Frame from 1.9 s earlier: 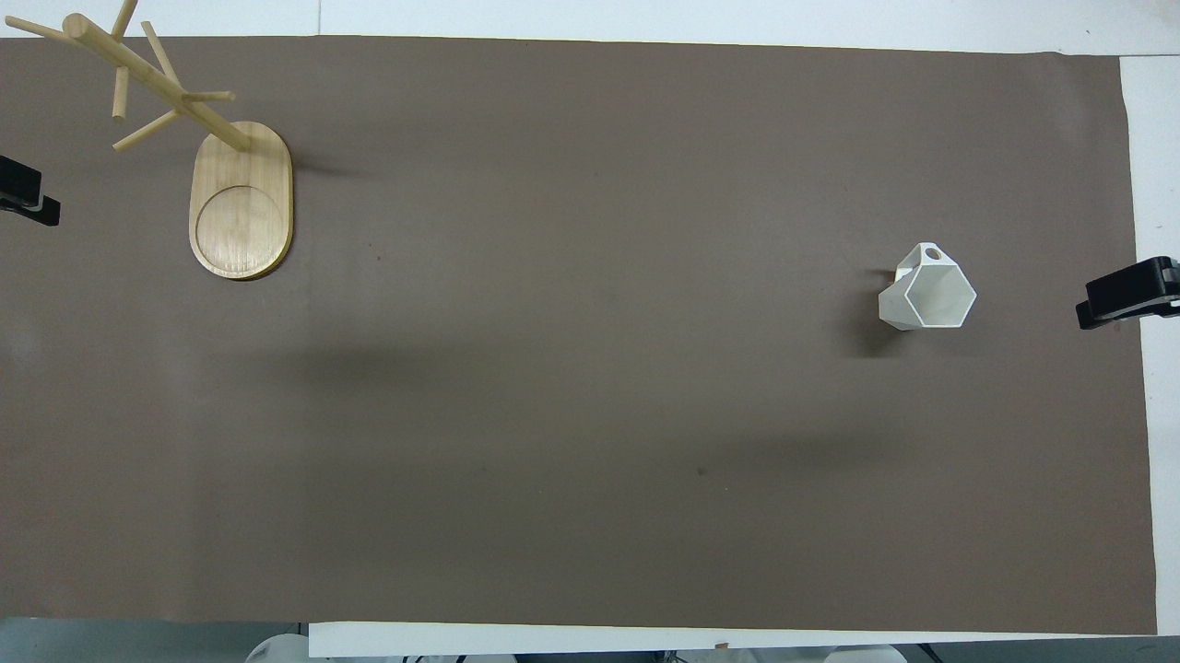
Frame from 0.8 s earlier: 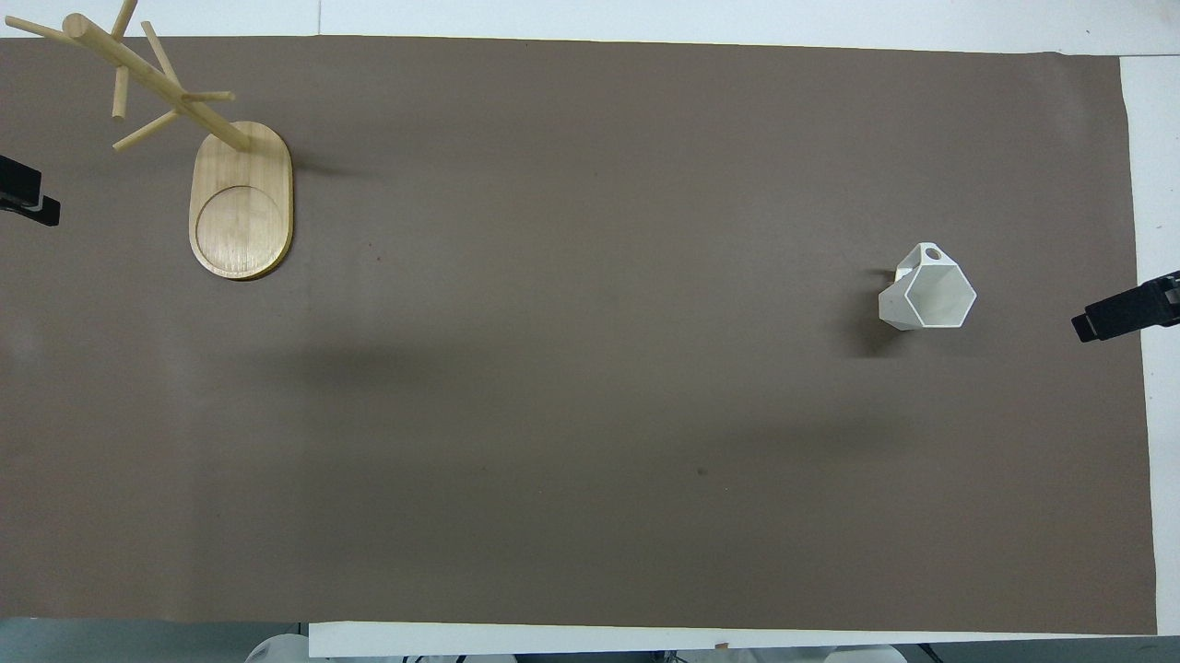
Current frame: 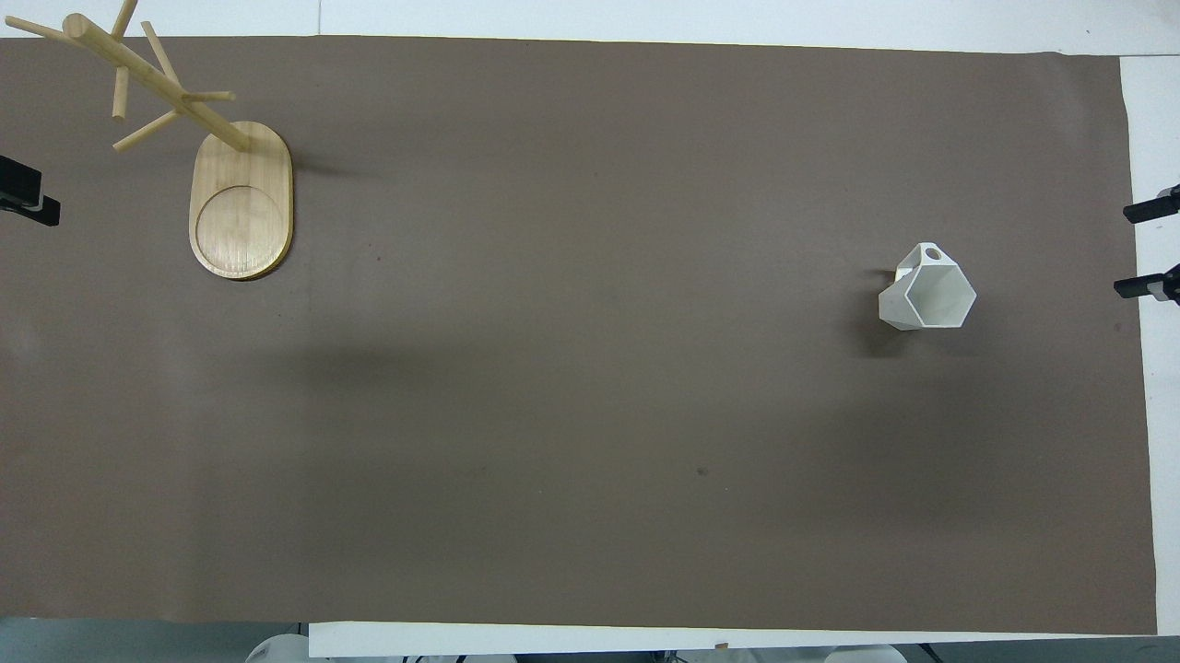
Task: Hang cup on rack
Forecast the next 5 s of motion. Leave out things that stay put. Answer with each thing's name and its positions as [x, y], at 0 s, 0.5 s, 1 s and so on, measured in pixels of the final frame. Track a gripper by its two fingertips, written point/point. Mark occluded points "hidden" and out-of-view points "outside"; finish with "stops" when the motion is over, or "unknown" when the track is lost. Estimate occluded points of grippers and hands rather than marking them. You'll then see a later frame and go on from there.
white hexagonal cup: [927, 289] [927, 289] [927, 289] [927, 289] [927, 289] [927, 288] [927, 287] [914, 289] [843, 242] [681, 191] [533, 205]
robot's left gripper: [44, 213]/outside [44, 213]/outside [44, 213]/outside [44, 213]/outside [44, 213]/outside [44, 213]/outside [44, 213]/outside [44, 213]/outside [44, 216]/outside [76, 222]/outside [257, 212]/[162, 216]
robot's right gripper: [1129, 216]/[1120, 286] [1053, 229]/[1065, 297] [986, 255]/[1000, 320] [965, 259]/[978, 325] [944, 271]/[957, 336] [911, 264]/[923, 329] [904, 273]/[915, 337] [879, 278]/[890, 330] [801, 229]/[810, 282] [651, 179]/[648, 235] [521, 194]/[505, 248]

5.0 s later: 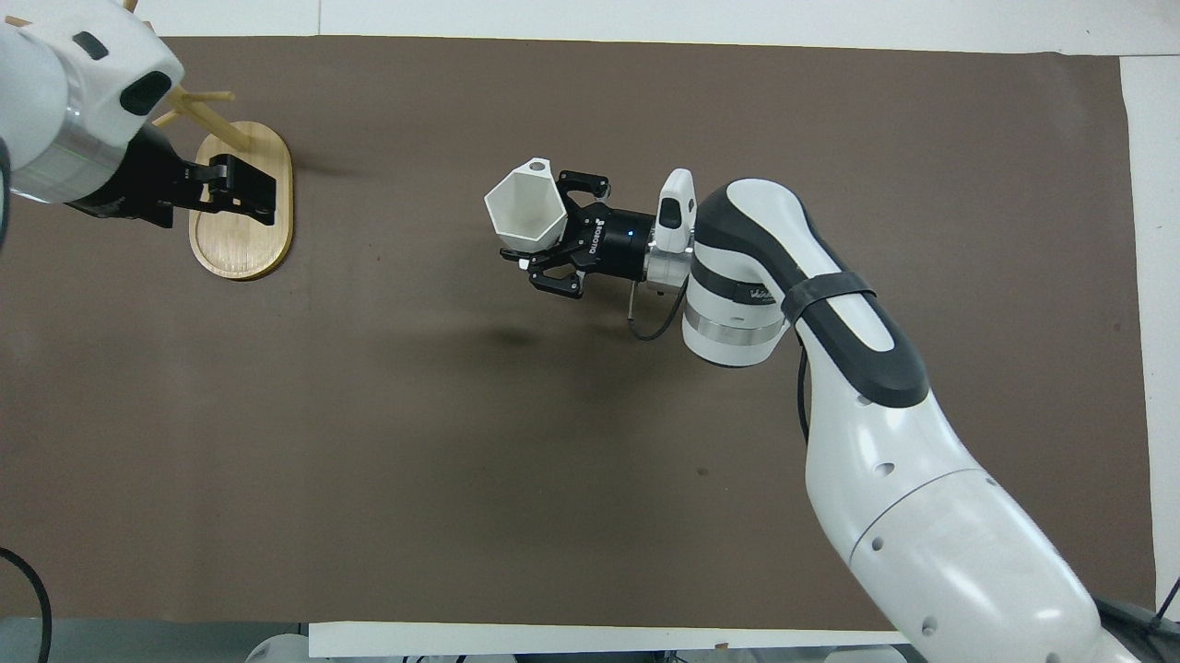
white hexagonal cup: [525, 206] [475, 235] [469, 239] [472, 239] [472, 239] [471, 234] [464, 218] [438, 162] [368, 160] [324, 123] [304, 103]
robot's left gripper: [264, 213]/[169, 216] [403, 230]/[319, 236] [434, 236]/[354, 243] [443, 243]/[390, 250] [437, 249]/[432, 250] [438, 246]/[433, 248] [430, 232]/[426, 234] [406, 180]/[402, 183] [339, 181]/[336, 184] [300, 145]/[298, 148] [277, 126]/[275, 130]
robot's right gripper: [516, 196]/[500, 249] [463, 225]/[446, 280] [465, 222]/[449, 278] [465, 222]/[449, 278] [465, 223]/[448, 279] [475, 213]/[452, 281] [551, 183]/[527, 251] [736, 186]/[729, 256] [894, 212]/[901, 282] [1041, 234]/[1020, 312] [1178, 277]/[1093, 323]

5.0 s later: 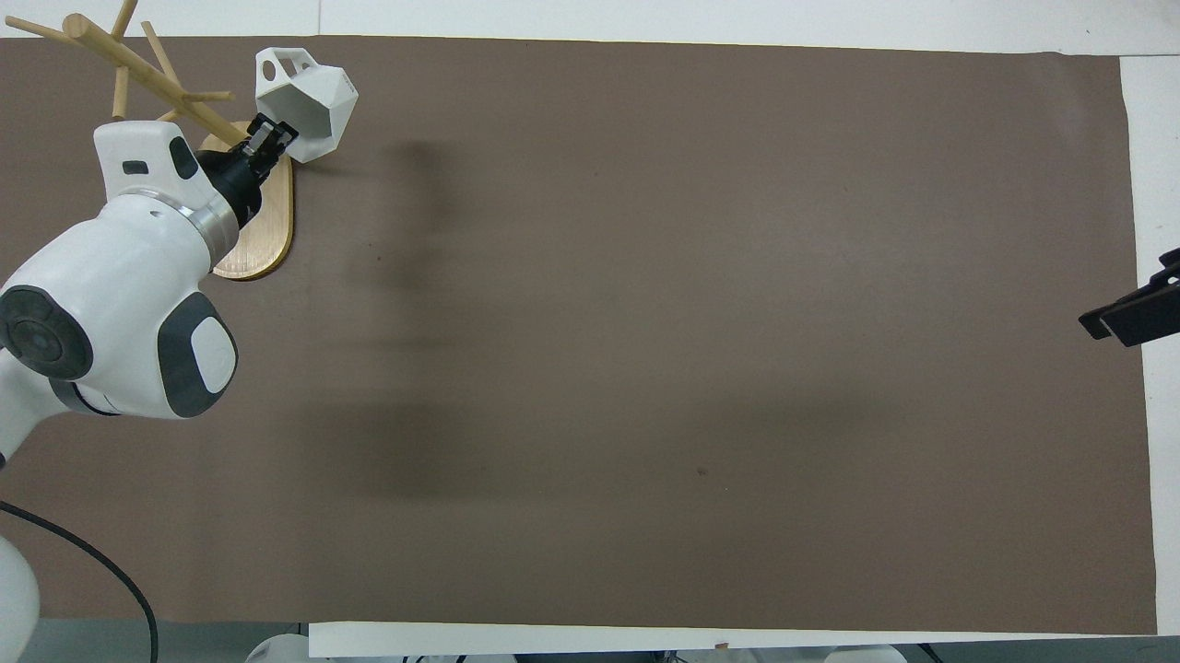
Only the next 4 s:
white hexagonal cup: [306, 103] [281, 100] [270, 110] [261, 120] [252, 125] [239, 130] stops
robot's left gripper: [280, 127]/[278, 131] [257, 125]/[255, 129] [260, 140]/[258, 143] [239, 143]/[237, 147] [228, 148]/[226, 151] [214, 156]/[212, 160] [216, 153]/[204, 177] [188, 214]/[141, 266] [54, 281]/outside
robot's right gripper: [1173, 272]/[1093, 323] [1171, 314]/[1070, 330] outside/[1127, 334] outside/[1116, 326] stops

